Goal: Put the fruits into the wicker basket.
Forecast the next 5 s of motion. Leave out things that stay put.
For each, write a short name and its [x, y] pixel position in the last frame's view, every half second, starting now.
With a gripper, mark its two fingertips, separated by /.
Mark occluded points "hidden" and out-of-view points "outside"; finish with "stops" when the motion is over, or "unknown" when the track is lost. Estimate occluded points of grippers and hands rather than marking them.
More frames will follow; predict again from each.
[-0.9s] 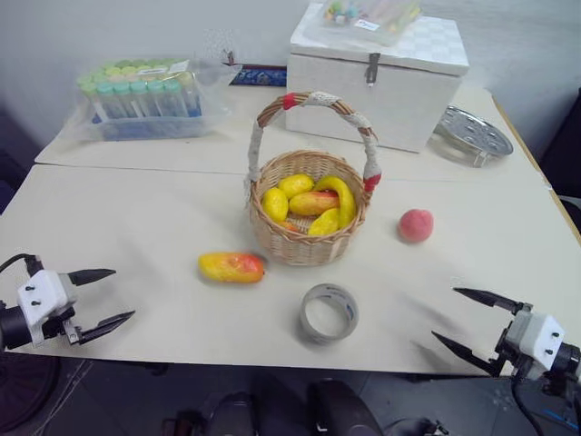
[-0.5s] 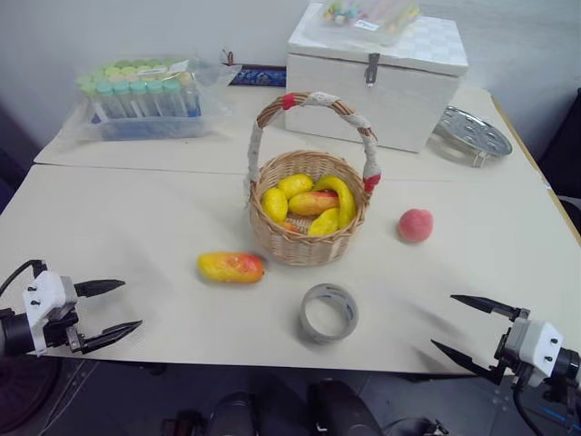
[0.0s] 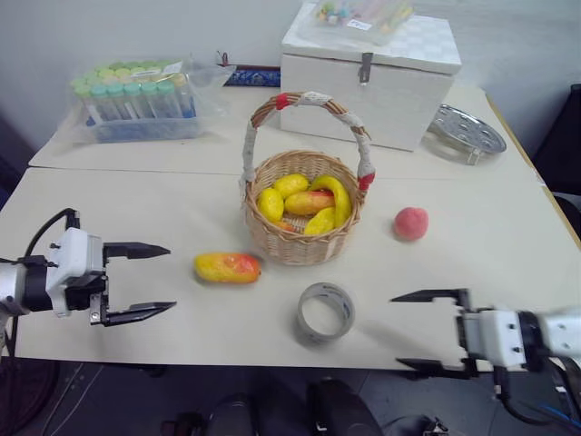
roll of clear tape: [329, 313] [329, 313] [355, 317] [537, 263] [539, 285] stops
yellow-red mango: [231, 267] [231, 267] [231, 267] [231, 267] [231, 267] [231, 267] [232, 266] [236, 262] [236, 275] [288, 207] [304, 203]
left gripper: [171, 252]/[177, 302] [222, 279]/[218, 334] [242, 268]/[241, 321] [281, 265]/[281, 322] [266, 258]/[269, 311] [140, 244]/[156, 284] [148, 256]/[157, 296] [228, 246]/[227, 285] [225, 258]/[222, 288] [265, 203]/[280, 225] [246, 187]/[263, 224]
right gripper: [389, 300]/[395, 360] [320, 320]/[340, 361] [351, 336]/[348, 352] [524, 272]/[510, 282] [533, 276]/[513, 312] [440, 255]/[431, 310] [369, 261]/[353, 320] [376, 253]/[358, 307] [376, 253]/[355, 304] [429, 237]/[392, 273] [492, 237]/[443, 259]

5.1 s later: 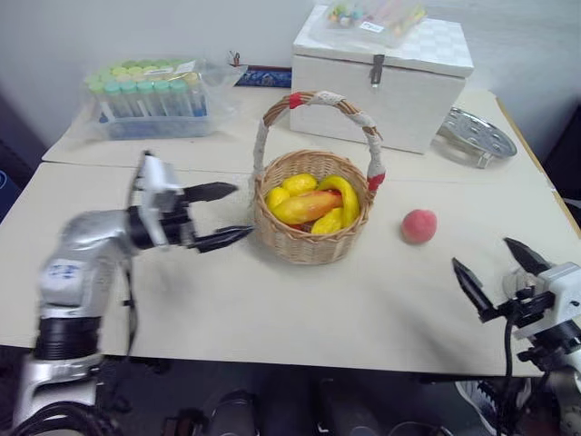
yellow-red mango: [305, 206] [301, 206] [301, 206] [301, 206] [301, 206] [301, 206] [299, 206] [296, 205] [332, 195] [439, 162] [455, 170]
pink peach: [416, 225] [416, 225] [416, 225] [418, 220] [337, 190] [316, 213] [313, 221] [312, 221] [347, 213] [439, 179] [450, 182]
wicker basket with handle: [311, 193] [311, 193] [311, 193] [311, 193] [311, 193] [311, 193] [312, 192] [312, 191] [352, 181] [461, 153] [473, 164]
left gripper: [239, 187]/[255, 228] [212, 213]/[221, 254] [232, 222]/[240, 266] [232, 223]/[239, 269] [226, 202]/[236, 245] [225, 207]/[235, 248] [224, 209]/[236, 251] [226, 205]/[238, 247] [230, 196]/[243, 239] [240, 184]/[252, 227] [239, 187]/[250, 229]
right gripper: [505, 238]/[453, 258] [500, 215]/[455, 232] [438, 197]/[409, 211] [416, 213]/[398, 225] [334, 178]/[313, 204] [318, 174]/[299, 212] [329, 179]/[318, 215] [337, 177]/[332, 196] [388, 171]/[384, 178] [502, 160]/[491, 164] [518, 181]/[490, 189]

